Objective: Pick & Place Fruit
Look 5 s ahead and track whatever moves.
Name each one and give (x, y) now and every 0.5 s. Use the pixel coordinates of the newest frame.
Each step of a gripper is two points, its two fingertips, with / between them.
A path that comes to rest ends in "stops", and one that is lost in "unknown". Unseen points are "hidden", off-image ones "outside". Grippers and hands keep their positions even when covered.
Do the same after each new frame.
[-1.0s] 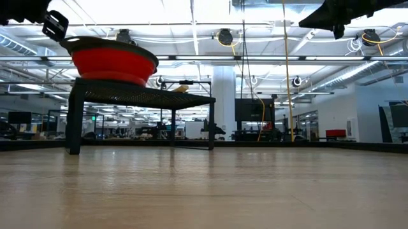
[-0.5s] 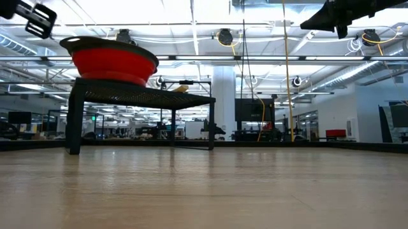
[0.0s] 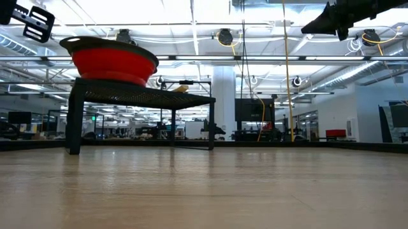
robot's right gripper: (300, 32)/(300, 32) (301, 35)/(301, 35) (301, 46)/(301, 46) (296, 66)/(296, 66) (292, 70)/(292, 70) (307, 71)/(307, 71) (311, 83)/(311, 83) (312, 89)/(312, 89) (309, 88)/(309, 88) stops

